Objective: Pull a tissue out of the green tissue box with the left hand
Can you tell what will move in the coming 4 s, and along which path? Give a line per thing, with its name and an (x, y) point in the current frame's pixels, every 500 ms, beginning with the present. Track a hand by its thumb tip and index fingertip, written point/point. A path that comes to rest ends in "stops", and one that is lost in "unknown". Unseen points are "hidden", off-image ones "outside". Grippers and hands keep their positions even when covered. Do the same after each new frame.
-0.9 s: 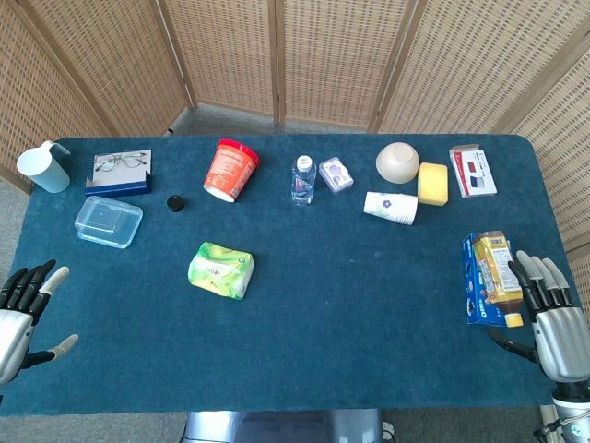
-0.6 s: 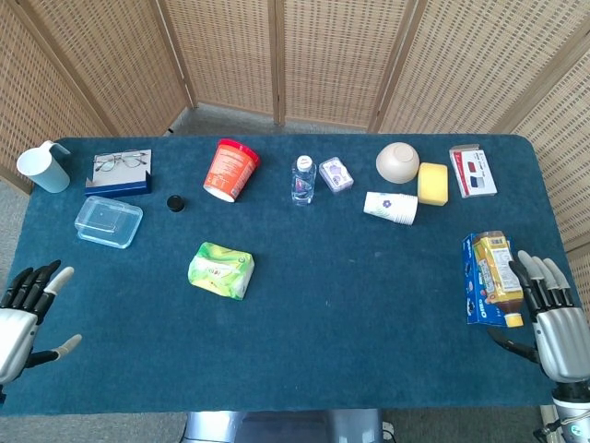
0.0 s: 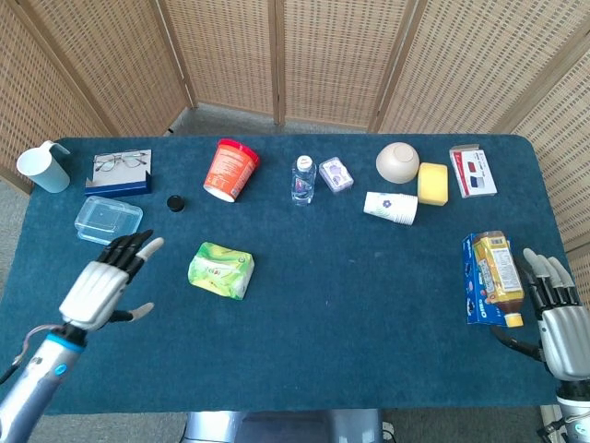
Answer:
white tissue: hidden hidden hidden hidden (228, 259) (221, 247) (184, 239) (146, 291) (124, 322)
left robot hand: (152, 305)/(162, 240) (202, 288)/(221, 231) (222, 279)/(236, 241) (223, 267)/(231, 243) (221, 261)/(225, 250) (206, 256)/(210, 246) (161, 263)/(163, 249) (119, 314)/(122, 301) (94, 345)/(97, 331)
right robot hand: (491, 328)/(526, 250) (502, 324)/(544, 246) (504, 322)/(548, 244) (502, 323)/(542, 245) (501, 323)/(540, 246) (498, 323)/(536, 246) (493, 325)/(529, 248) (491, 327)/(526, 249) (490, 329)/(525, 250)

